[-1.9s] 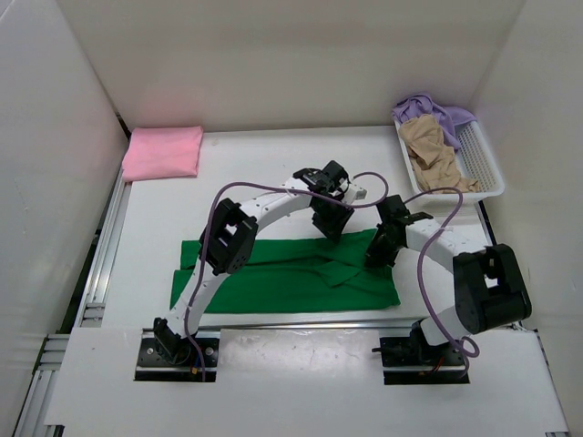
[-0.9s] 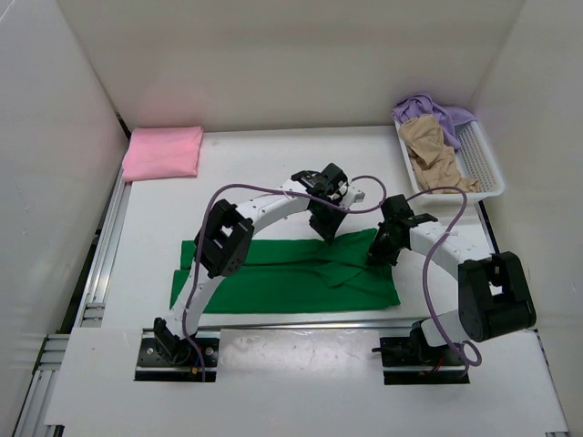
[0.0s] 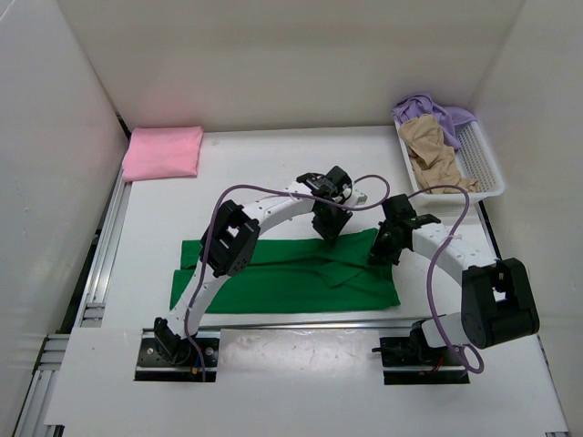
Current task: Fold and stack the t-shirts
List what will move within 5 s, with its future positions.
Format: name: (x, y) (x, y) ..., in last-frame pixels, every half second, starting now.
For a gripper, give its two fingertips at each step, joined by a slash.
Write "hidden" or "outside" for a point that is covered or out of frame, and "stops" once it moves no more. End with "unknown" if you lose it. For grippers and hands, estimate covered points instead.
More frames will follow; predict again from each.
green t-shirt: (288, 275) (288, 275) (287, 277) (286, 278) (286, 280) (285, 280) (285, 281) (285, 281) (284, 281) (284, 279) (275, 253)
robot's left gripper: (331, 243)/(334, 245) (330, 244)/(330, 244) (323, 270)/(323, 270) (322, 282)/(325, 284) (315, 281)/(326, 286) (293, 256)/(304, 261) (290, 256)/(302, 262) (290, 256)/(301, 262) (288, 256)/(299, 262) (244, 227)/(259, 231) (171, 244)/(187, 241)
robot's right gripper: (369, 262)/(369, 262) (370, 262)/(370, 262) (372, 273)/(374, 273) (372, 261)/(372, 261) (354, 258)/(354, 258) (344, 256)/(344, 256) (347, 273)/(347, 273) (353, 292)/(353, 292) (364, 290)/(364, 290) (365, 258)/(365, 258) (329, 185)/(329, 185)

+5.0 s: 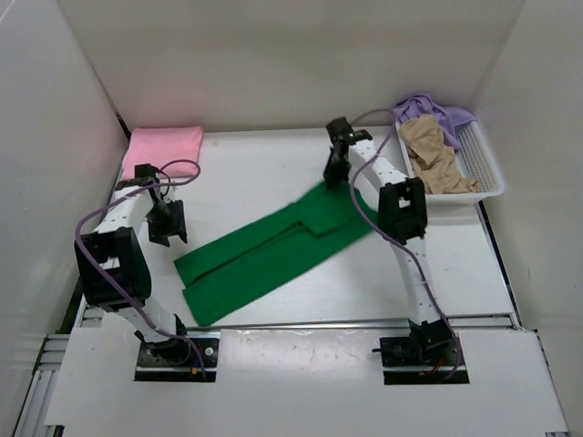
green t-shirt: (274, 251) (272, 237) (271, 224) (275, 216) (278, 213) (278, 213) (278, 213) (281, 217) (284, 222) (292, 229) (292, 229)
robot's left gripper: (171, 244)/(187, 241) (170, 253)/(186, 249) (140, 221)/(169, 213) (116, 186)/(149, 177) (168, 251)/(197, 247) (173, 261)/(202, 262) (144, 266)/(177, 264) (141, 276)/(175, 273) (163, 276)/(194, 278) (225, 251)/(249, 267) (228, 285)/(248, 293)
robot's right gripper: (329, 184)/(329, 184) (325, 151)/(325, 151) (335, 186)/(335, 186) (326, 129)/(329, 133) (295, 215)/(309, 220) (287, 276)/(301, 281) (285, 276)/(298, 283) (273, 292)/(280, 298) (292, 305)/(292, 305) (319, 308)/(330, 312) (312, 308)/(323, 313)

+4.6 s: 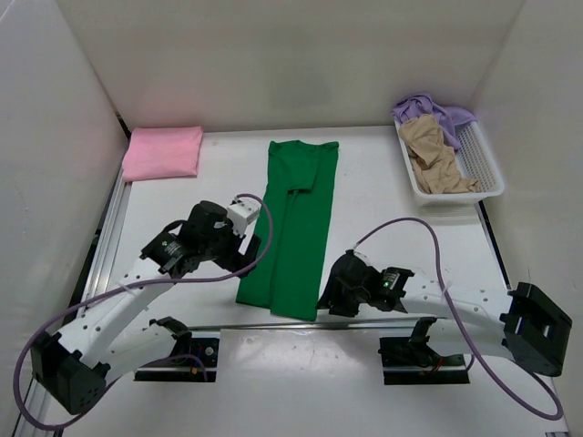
green t-shirt: (292, 229) (292, 229) (292, 229) (298, 212) (297, 199) (297, 195) (297, 195) (299, 194) (290, 218) (295, 239) (297, 243)
robot's left gripper: (232, 249)/(255, 265) (228, 291)/(247, 298) (242, 295)/(246, 296) (260, 263)/(260, 263) (267, 206)/(267, 206) (257, 194)/(267, 194) (239, 230)/(254, 231) (258, 232)/(258, 232) (248, 273)/(253, 274) (240, 264)/(253, 271) (290, 254)/(292, 255)
robot's right gripper: (317, 306)/(328, 310) (310, 310)/(322, 314) (308, 313)/(310, 314) (308, 273)/(308, 273) (324, 205)/(324, 205) (326, 191)/(336, 196) (326, 225)/(341, 233) (313, 244)/(313, 244) (327, 270)/(327, 270) (338, 298)/(347, 300) (337, 285)/(337, 285)

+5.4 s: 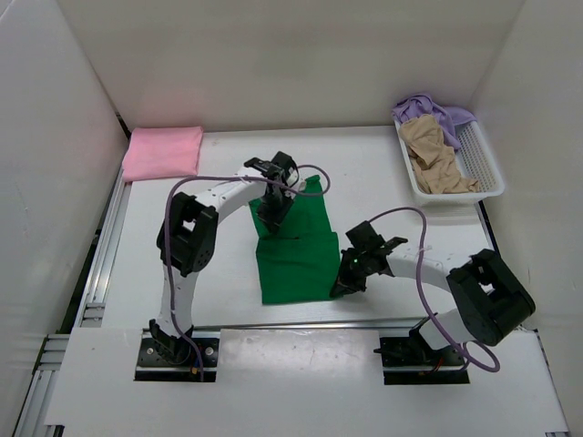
robot's left gripper: (273, 231)/(276, 233) (254, 226)/(267, 233) (254, 300)/(265, 307) (245, 292)/(256, 296) (255, 303)/(256, 304) (250, 279)/(250, 279) (239, 271)/(239, 271) (248, 241)/(248, 241) (255, 218)/(255, 218) (242, 195)/(252, 198) (255, 203)/(258, 203)
robot's right gripper: (330, 293)/(330, 293) (321, 274)/(334, 279) (331, 295)/(333, 296) (322, 299)/(322, 299) (323, 299)/(323, 299) (326, 289)/(326, 289) (330, 287)/(330, 287) (335, 267)/(335, 267) (338, 242)/(338, 242) (340, 209)/(348, 216) (312, 217)/(312, 217)

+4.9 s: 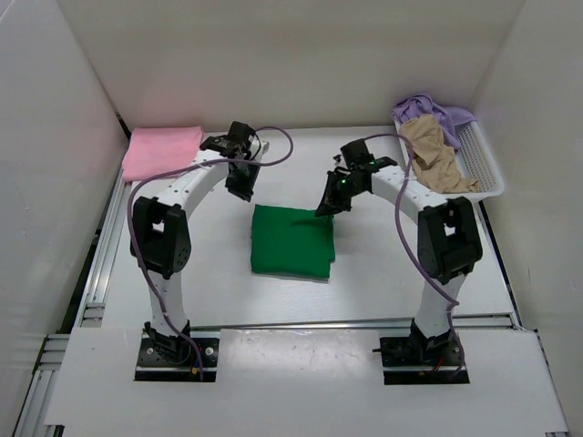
green t-shirt: (292, 242) (292, 242) (292, 242) (294, 245) (297, 249) (297, 249) (297, 249) (300, 247) (304, 244) (306, 242) (311, 243)
robot's left gripper: (247, 199)/(250, 200) (256, 213)/(262, 214) (240, 200)/(254, 203) (237, 233)/(251, 235) (254, 254)/(254, 254) (252, 225)/(262, 227) (255, 219)/(264, 220) (265, 215)/(265, 215) (256, 216)/(260, 217) (253, 231)/(272, 236) (268, 247)/(284, 250)
robot's right gripper: (316, 214)/(316, 214) (320, 204)/(320, 204) (335, 207)/(340, 210) (321, 255)/(328, 258) (324, 273)/(329, 275) (331, 226)/(338, 228) (333, 225)/(340, 227) (338, 222)/(338, 222) (333, 215)/(337, 218) (343, 214)/(358, 221) (340, 240)/(353, 246)

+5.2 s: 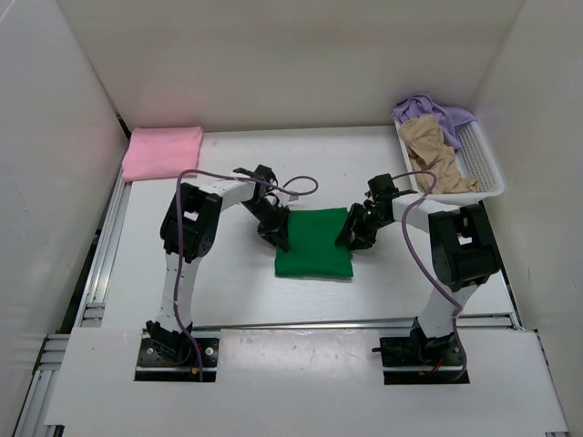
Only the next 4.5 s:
green t-shirt: (314, 243) (286, 222) (241, 180) (200, 150) (196, 144) (183, 144) (174, 146) (165, 148) stops
folded pink t-shirt: (162, 153) (162, 153) (162, 153) (154, 152) (152, 153) stops
robot's left gripper: (286, 251)/(287, 251) (256, 227)/(257, 227) (204, 175)/(206, 176) (173, 145)/(175, 145) (175, 133)/(177, 132) (162, 130)/(163, 130) (140, 132)/(141, 131) (116, 145)/(138, 138) (131, 143)/(157, 138) (191, 148)/(219, 149)
robot's right gripper: (336, 241)/(346, 248) (356, 230)/(368, 239) (363, 226)/(376, 233) (366, 230)/(380, 237) (368, 227)/(382, 234) (368, 230)/(383, 236) (367, 229)/(381, 235) (366, 221)/(380, 228) (411, 124)/(428, 136) (417, 154)/(424, 163)

